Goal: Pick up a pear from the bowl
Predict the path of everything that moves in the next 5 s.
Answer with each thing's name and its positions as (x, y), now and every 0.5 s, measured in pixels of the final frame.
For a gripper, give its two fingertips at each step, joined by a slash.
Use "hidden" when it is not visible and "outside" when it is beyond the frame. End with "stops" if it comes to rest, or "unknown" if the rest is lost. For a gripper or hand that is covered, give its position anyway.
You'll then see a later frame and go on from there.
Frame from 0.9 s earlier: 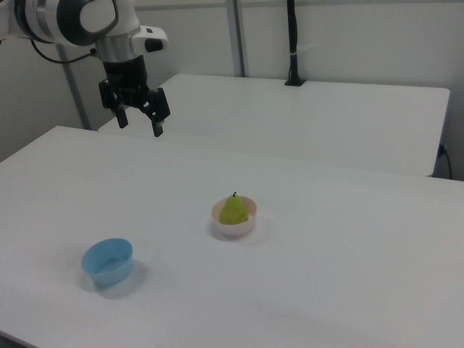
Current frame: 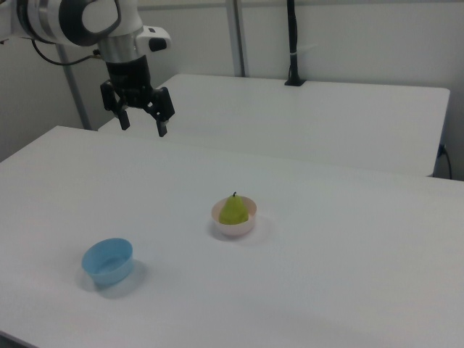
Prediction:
green pear: (233, 213) (233, 213) (233, 213) (233, 213) (233, 213) (233, 213) (233, 211) (231, 198) (229, 185) (233, 177) (259, 186)
gripper: (163, 135)/(129, 129) (205, 145)/(167, 147) (226, 167)/(193, 167) (230, 182)/(202, 175) (236, 200)/(209, 189) (244, 211)/(219, 201) (245, 216)/(229, 210) (245, 216)/(230, 210) (244, 201)/(228, 195) (237, 172)/(220, 166) (256, 174)/(237, 170)

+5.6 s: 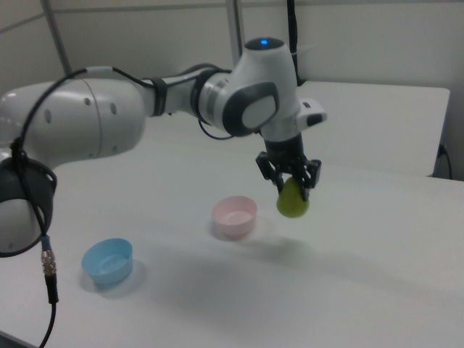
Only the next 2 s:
green pear: (292, 197) (302, 213) (311, 228) (315, 235) (315, 235)
gripper: (305, 198)/(284, 194) (326, 226)/(305, 221) (330, 235)/(306, 228) (333, 217)/(298, 209) (242, 142)/(209, 134)

